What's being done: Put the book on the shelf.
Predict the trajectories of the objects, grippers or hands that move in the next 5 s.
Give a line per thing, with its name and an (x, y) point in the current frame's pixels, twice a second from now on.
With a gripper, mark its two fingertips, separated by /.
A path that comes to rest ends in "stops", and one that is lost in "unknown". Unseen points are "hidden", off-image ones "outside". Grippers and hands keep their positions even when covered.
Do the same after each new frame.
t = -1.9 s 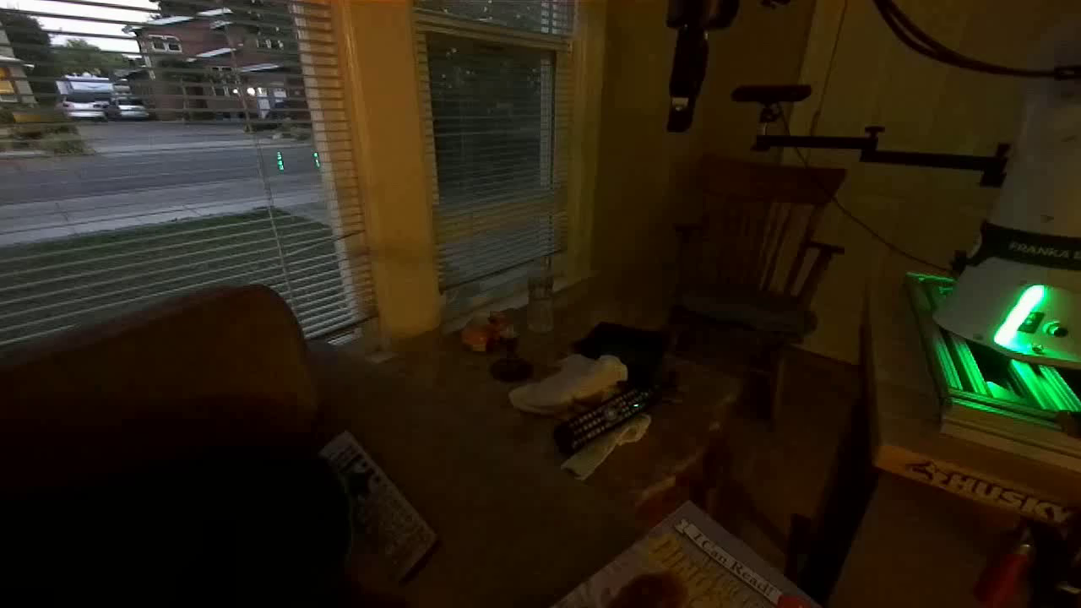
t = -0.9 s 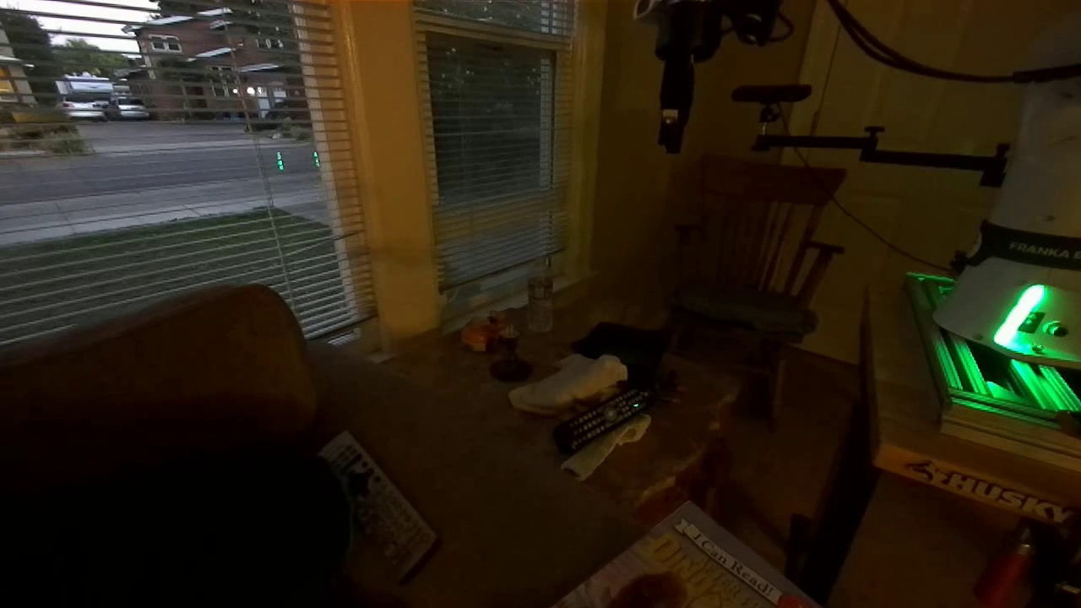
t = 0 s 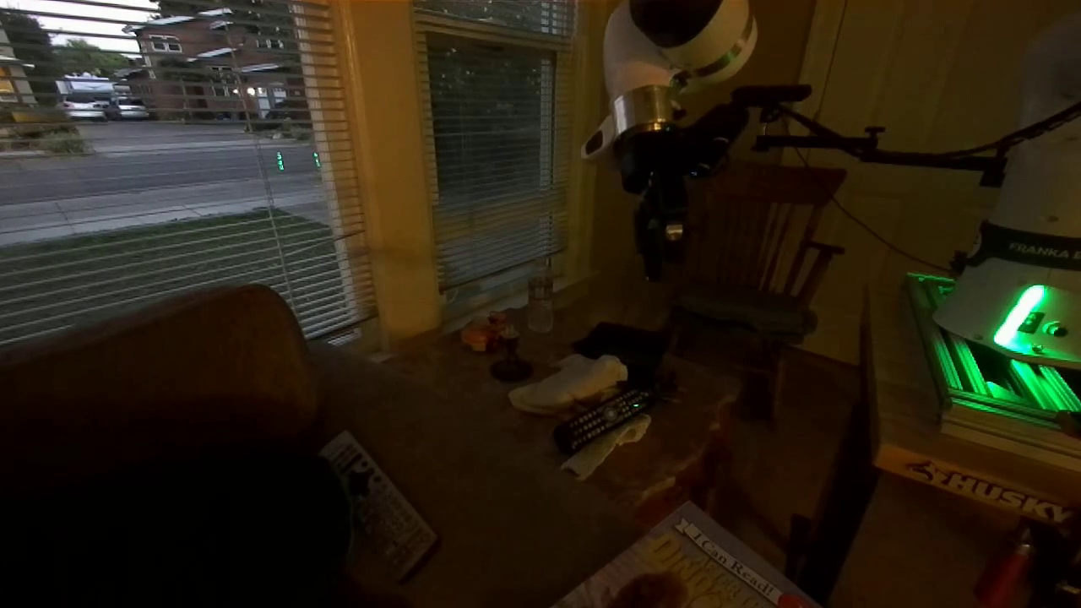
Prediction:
children's book with mammoth cover: (684, 591) (684, 591) (684, 591) (684, 591) (684, 591) (684, 591) (684, 591) (684, 591) (684, 591) (686, 590) (711, 581)
gripper: (656, 278)/(674, 262) (650, 338)/(673, 332) (648, 381)/(678, 386) (650, 394)/(685, 401) (630, 408)/(663, 414) (616, 453)/(652, 455) (623, 504)/(667, 505) (639, 523)/(681, 515) (677, 528)/(715, 506) (690, 536)/(717, 520) (685, 538)/(692, 534)

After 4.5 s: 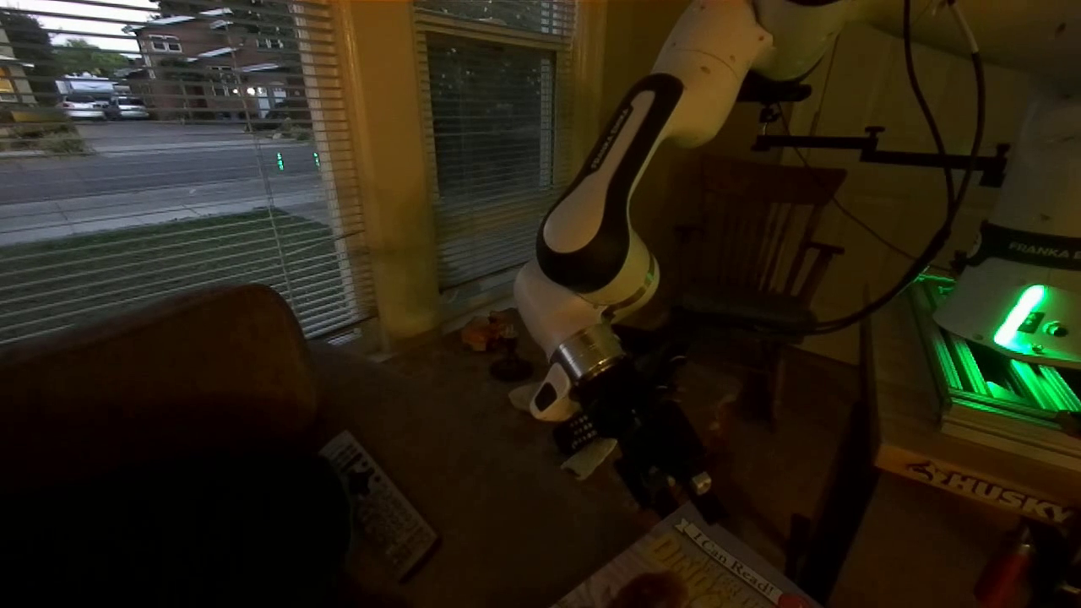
children's book with mammoth cover: (684, 591) (709, 581) (735, 572) (757, 558) (731, 491) (687, 436) (653, 389) (649, 368) (645, 347) (641, 330) (643, 322)
gripper: (690, 535)/(718, 518) (686, 538)/(694, 534) (694, 536)/(695, 535) (738, 471)/(740, 469) (719, 387)/(720, 385) (696, 342)/(696, 341) (691, 334)/(691, 332) (697, 323)/(697, 321) (701, 316)/(701, 315) (698, 311)/(698, 309) (698, 307)/(698, 305)

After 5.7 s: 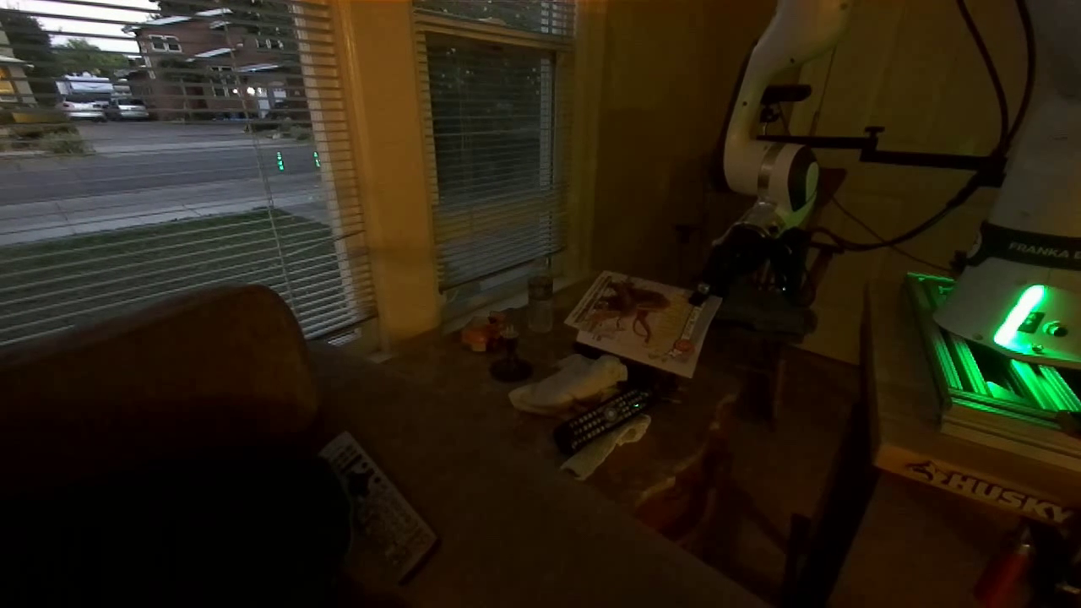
children's book with mammoth cover: (644, 321) (641, 316) (639, 311) (635, 306) (637, 307) (631, 313) (624, 307) (619, 303) (615, 312) (612, 325) (613, 331)
gripper: (697, 308)/(697, 306) (690, 301)/(690, 299) (689, 297)/(689, 296) (683, 290)/(682, 289) (685, 289)/(685, 287) (677, 297)/(677, 295) (672, 290)/(671, 288) (666, 281)/(666, 280) (658, 294)/(658, 292) (654, 309)/(654, 307) (655, 319)/(654, 318)

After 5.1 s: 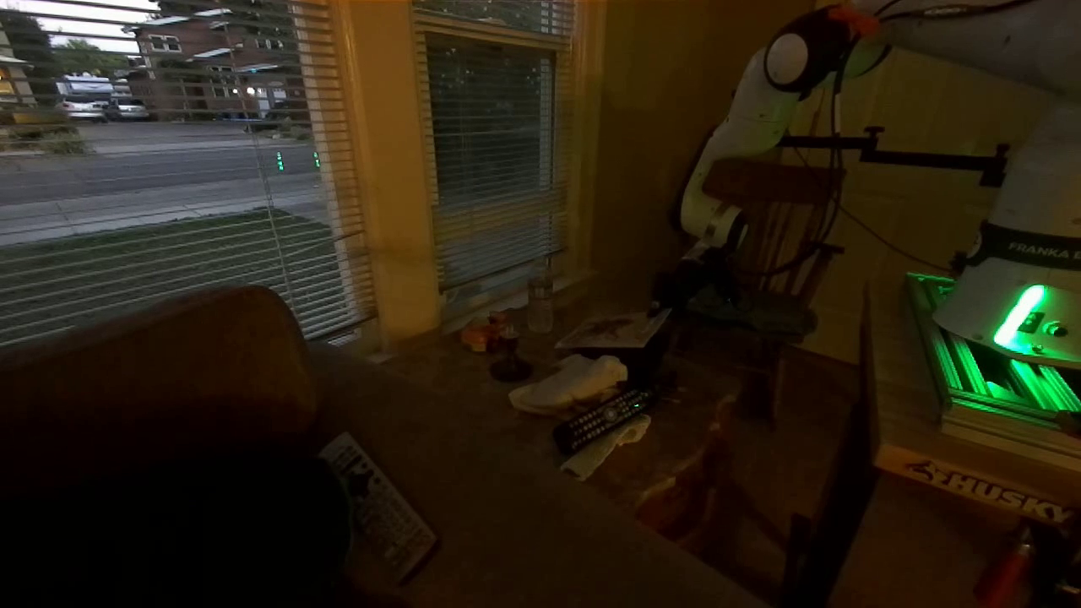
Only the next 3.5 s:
gripper: (655, 320)/(655, 319) (663, 329)/(662, 327) (668, 336)/(667, 335) (683, 350)/(669, 337) (693, 335)/(670, 320) (702, 305)/(680, 298) (698, 276)/(686, 276) (691, 242)/(687, 248)

